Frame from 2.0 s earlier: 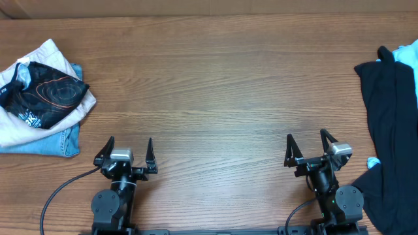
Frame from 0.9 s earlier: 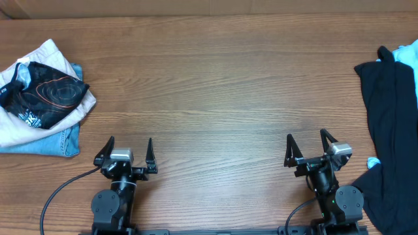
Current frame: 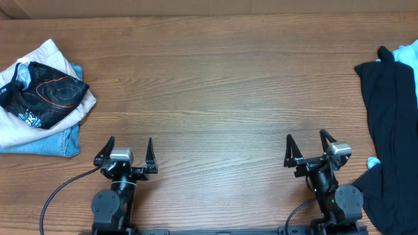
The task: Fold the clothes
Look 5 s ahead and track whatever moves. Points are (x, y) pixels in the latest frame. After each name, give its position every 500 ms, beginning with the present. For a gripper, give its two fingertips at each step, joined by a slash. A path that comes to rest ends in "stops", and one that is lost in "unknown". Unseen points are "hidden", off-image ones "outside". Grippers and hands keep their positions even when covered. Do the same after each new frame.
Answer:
black t-shirt: (396, 140) (396, 140) (396, 140) (396, 140) (396, 140) (396, 140) (395, 135) (389, 120) (363, 116) (337, 111) (323, 111)
light blue shirt: (404, 134) (404, 134) (404, 134) (404, 134) (404, 134) (404, 134) (404, 134) (402, 133) (393, 132) (384, 130) (379, 129)
robot's left gripper: (114, 138)/(150, 139) (110, 140)/(146, 140) (110, 130)/(147, 129) (113, 128)/(149, 127) (113, 128)/(149, 127) (113, 128)/(149, 127) (113, 126)/(149, 125) (113, 126)/(149, 125) (112, 122)/(149, 122) (113, 120)/(149, 119) (138, 114)/(170, 116)
robot's right gripper: (289, 136)/(321, 131) (297, 128)/(330, 128) (292, 117)/(325, 122) (336, 132)/(359, 158) (354, 162)/(366, 193) (362, 186)/(363, 189) (366, 172)/(366, 173) (377, 124)/(377, 124) (282, 94)/(283, 94) (219, 90)/(233, 88) (301, 83)/(331, 96)

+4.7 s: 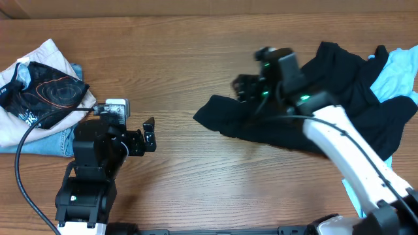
black t-shirt: (327, 110) (321, 111) (317, 112) (317, 112) (316, 111) (222, 89) (213, 89) (213, 89) (211, 89) stops
robot's left gripper: (117, 119)/(153, 119) (164, 113)/(193, 115) (208, 125)/(232, 120) (226, 122)/(235, 119) (226, 104)/(226, 104) (131, 66)/(158, 56) (187, 125)/(213, 117) (211, 147)/(232, 139) (187, 135)/(187, 135) (134, 135)/(158, 116) (162, 152)/(190, 139)
robot's right gripper: (240, 85)/(263, 86) (322, 89)/(351, 107) (329, 92)/(358, 113) (329, 92)/(358, 113) (329, 92)/(358, 113) (329, 93)/(358, 113) (328, 95)/(358, 115) stops

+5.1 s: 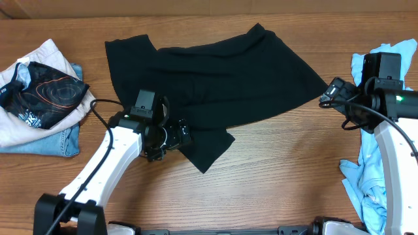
black t-shirt: (208, 88) (208, 88) (208, 88) (207, 88) (203, 89) (191, 95) (191, 96) (191, 97) (191, 98) (189, 98) (199, 103)
robot's left gripper: (165, 152)/(191, 138) (175, 154)/(196, 135) (184, 144)/(189, 139) (184, 142)/(184, 142) (169, 143)/(169, 143) (128, 146)/(128, 146) (129, 148)/(129, 148) (129, 148)/(129, 148) (124, 148)/(124, 148) (110, 151)/(110, 151) (104, 110)/(104, 110)
robot's right gripper: (327, 97)/(359, 116) (327, 97)/(359, 116) (327, 98)/(359, 117) (327, 98)/(359, 117) (327, 100)/(359, 119) (308, 107)/(337, 121) (285, 127)/(308, 138) (288, 132)/(293, 135) (296, 131)/(296, 131) (321, 120)/(321, 120) (345, 90)/(346, 90)

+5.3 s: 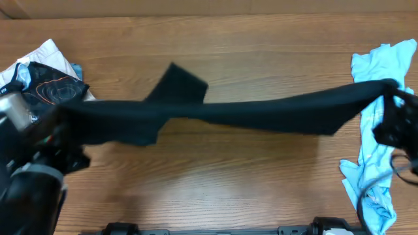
black t-shirt: (216, 111) (233, 121) (221, 78) (222, 41) (233, 68) (231, 85) (226, 98) (223, 94) (222, 87) stops
robot's left gripper: (62, 109)/(62, 108) (70, 85)/(70, 85) outside (103, 31)/(103, 31) (153, 120)/(153, 120) (146, 145)/(146, 145) (139, 171)/(139, 171) (136, 132)/(136, 131) (143, 100)/(143, 100) (149, 85)/(149, 85) (147, 94)/(157, 89)
robot's right gripper: (389, 91)/(389, 91) (372, 64)/(372, 64) (341, 17)/(342, 17) (373, 34)/(373, 34) (325, 114)/(325, 114) (323, 143)/(323, 143) (330, 154)/(330, 155) (326, 127)/(326, 128) (319, 108)/(319, 108) (321, 94)/(321, 94) (318, 99)/(319, 99)

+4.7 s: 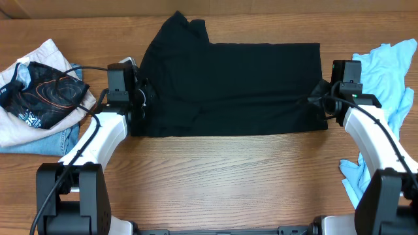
robot's left gripper: (149, 87)/(150, 86) (147, 95)/(158, 90) (156, 98)/(157, 97) (151, 99)/(162, 94) (151, 100)/(151, 100) (153, 93)/(153, 93) (148, 82)/(148, 82) (142, 83)/(153, 78) (143, 108)/(158, 101) (143, 113)/(158, 107) (143, 114)/(158, 107)
robot's right gripper: (320, 95)/(321, 96) (318, 99)/(319, 100) (318, 99)/(319, 100) (318, 99)/(319, 100) (318, 100)/(319, 100) (318, 100)/(319, 100) (319, 93)/(320, 94) (317, 92)/(323, 95) (317, 110)/(325, 115) (314, 116)/(324, 122) (322, 129)/(322, 129)

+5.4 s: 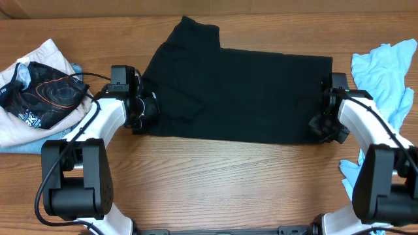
black t-shirt: (231, 91) (235, 96) (234, 98) (221, 104) (209, 110) stops
robot's left gripper: (143, 114)/(158, 107) (142, 122)/(152, 118) (142, 136)/(148, 134) (117, 160)/(122, 156) (108, 152)/(121, 141) (118, 90)/(142, 83) (125, 50)/(146, 45) (142, 56)/(156, 49) (158, 55)/(164, 53) (151, 59)/(160, 56) (149, 59)/(154, 57)
robot's right gripper: (327, 135)/(328, 135) (329, 144)/(330, 144) (328, 143)/(330, 144) (328, 146)/(331, 147) (317, 130)/(320, 131) (301, 104)/(308, 109) (298, 105)/(305, 110) (298, 108)/(305, 113) (299, 108)/(306, 113) stops

